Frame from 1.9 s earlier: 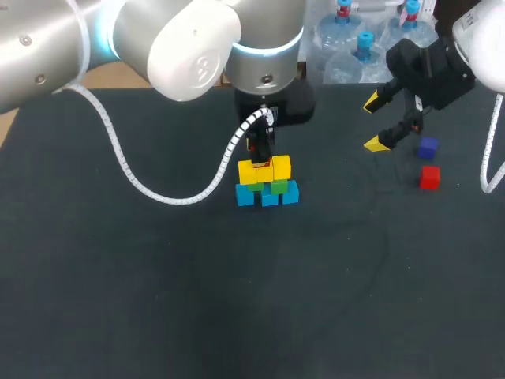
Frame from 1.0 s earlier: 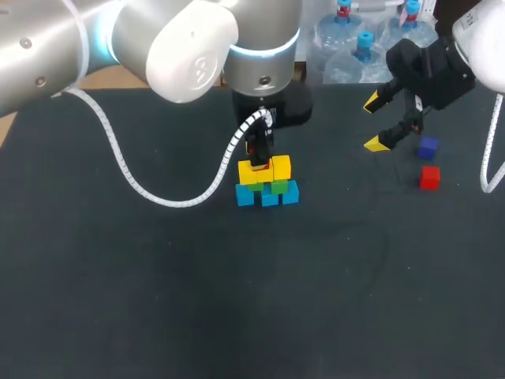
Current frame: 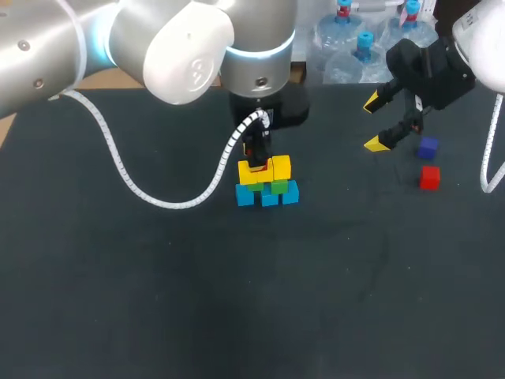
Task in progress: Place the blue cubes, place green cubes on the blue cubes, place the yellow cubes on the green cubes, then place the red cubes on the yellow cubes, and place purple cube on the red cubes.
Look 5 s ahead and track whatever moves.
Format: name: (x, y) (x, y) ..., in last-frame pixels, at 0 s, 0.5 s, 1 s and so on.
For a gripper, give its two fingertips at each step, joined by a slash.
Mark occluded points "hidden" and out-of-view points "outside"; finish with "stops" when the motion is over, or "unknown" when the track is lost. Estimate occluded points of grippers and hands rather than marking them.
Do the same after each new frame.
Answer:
robot's left gripper: (251, 153)/(254, 166) (253, 131)/(263, 169) (259, 114)/(264, 160) (238, 116)/(241, 160) (206, 122)/(214, 167) (193, 130)/(200, 177) (194, 126)/(200, 170) (178, 112)/(183, 152) (165, 119)/(172, 159) stops
robot's right gripper: (369, 146)/(369, 110) (369, 146)/(369, 110) (369, 146)/(369, 110) (369, 146)/(369, 110) (369, 146)/(369, 110) (369, 146)/(369, 110) (369, 146)/(369, 110) (369, 146)/(369, 110) (369, 146)/(369, 110) (369, 146)/(369, 110) (385, 146)/(389, 112)

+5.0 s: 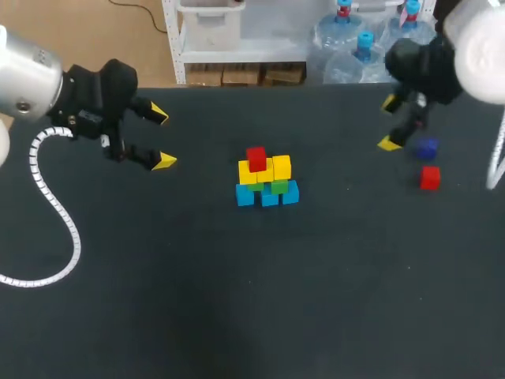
robot's right gripper: (385, 146)/(389, 112) (449, 168)/(455, 133) (472, 205)/(472, 170) (451, 205)/(445, 169) (447, 197)/(441, 162) (444, 209)/(438, 175) (440, 208)/(431, 175) (442, 192)/(439, 159) (438, 193)/(432, 160) (433, 193)/(428, 162) (430, 198)/(425, 167)

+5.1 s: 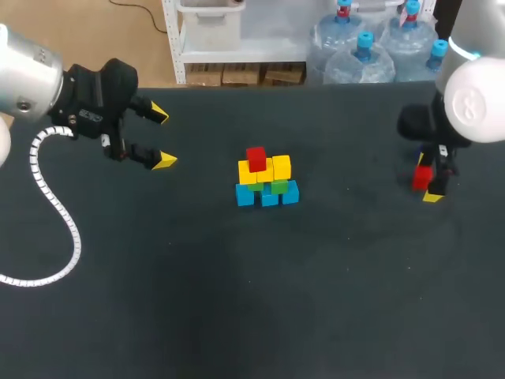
red cube: (423, 177) (423, 177) (422, 181) (418, 174) (396, 153) (349, 132) (310, 129) (295, 135) (290, 143) (285, 142) (285, 141)
robot's right gripper: (430, 199)/(424, 168) (430, 201)/(426, 170) (429, 202)/(425, 172) (423, 191)/(422, 180) (402, 154)/(401, 141) (352, 139)/(349, 125) (316, 133)/(312, 118) (300, 140)/(294, 127) (295, 148)/(290, 136) (285, 147)/(280, 134) (290, 146)/(285, 133)

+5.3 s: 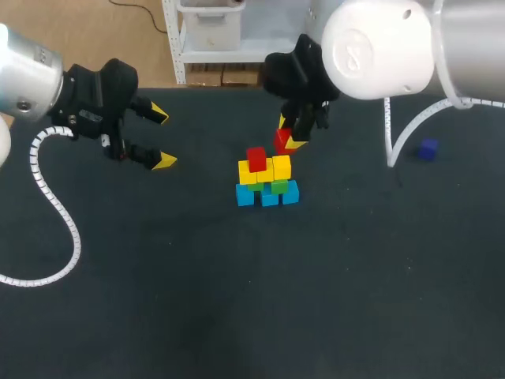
red cube: (285, 141) (279, 144) (282, 153) (281, 157) (279, 160) (277, 161) stops
robot's right gripper: (290, 146)/(285, 133) (285, 149)/(280, 136) (287, 158)/(282, 146) (285, 164)/(280, 153) (283, 167)/(278, 156) (283, 165)/(277, 154) (282, 163)/(276, 153) (280, 162)/(275, 151) (280, 162)/(274, 152) (278, 161)/(272, 151) (284, 168)/(271, 138)

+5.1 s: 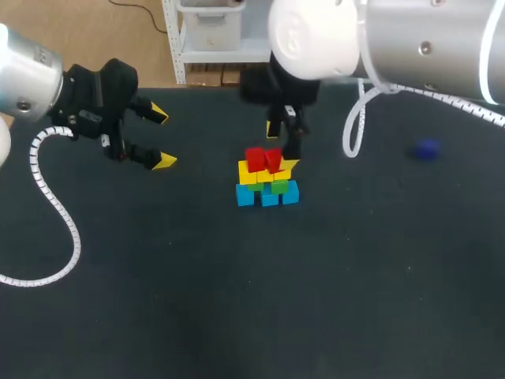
robot's right gripper: (285, 167)/(273, 137) (299, 167)/(294, 151) (293, 171)/(293, 171) (283, 181)/(282, 181) (276, 176)/(276, 176) (274, 174)/(274, 174) (273, 172)/(273, 172) (272, 172)/(272, 172) (291, 153)/(291, 153) (349, 156)/(349, 154) (331, 164)/(330, 134)

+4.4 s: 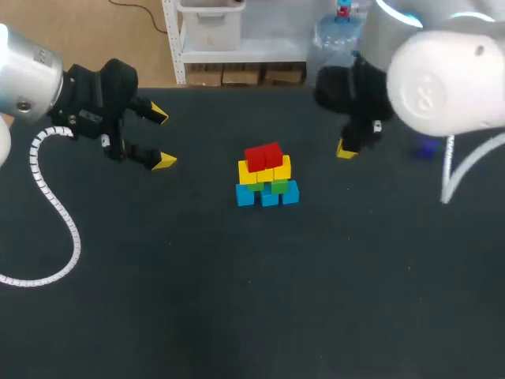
robot's right gripper: (343, 155)/(343, 155) (336, 164)/(335, 139) (327, 166)/(326, 127) (328, 166)/(326, 127) (374, 133)/(383, 97) (463, 117)/(479, 83) (458, 127)/(458, 94) (432, 134)/(441, 105) (430, 147)/(435, 121) (427, 155)/(432, 130) (424, 158)/(428, 133)

